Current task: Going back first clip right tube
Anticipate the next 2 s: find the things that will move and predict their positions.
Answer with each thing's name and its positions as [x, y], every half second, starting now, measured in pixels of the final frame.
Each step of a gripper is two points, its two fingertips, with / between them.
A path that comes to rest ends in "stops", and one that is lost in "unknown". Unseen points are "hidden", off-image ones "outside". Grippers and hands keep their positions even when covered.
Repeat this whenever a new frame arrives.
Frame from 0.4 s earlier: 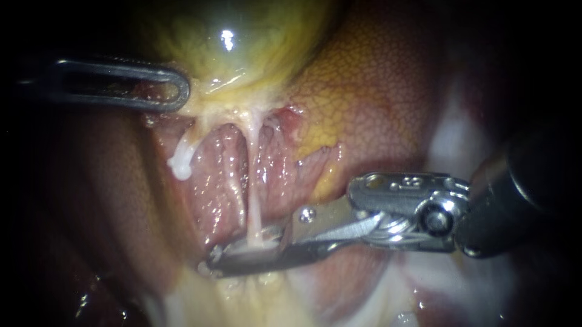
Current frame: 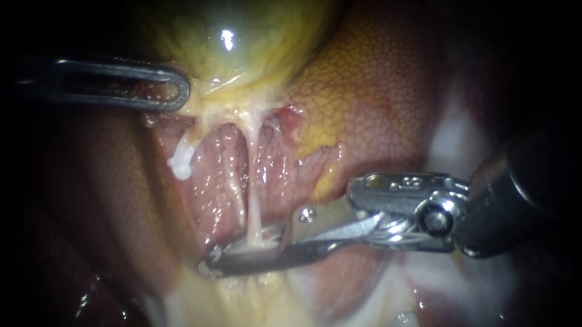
white surgical clip: [248, 248] [259, 231] [264, 233] stops
right gripper: [213, 253]/[214, 271] [234, 201]/[225, 250] [289, 193]/[286, 253] [323, 171]/[322, 236] [343, 158]/[344, 226]

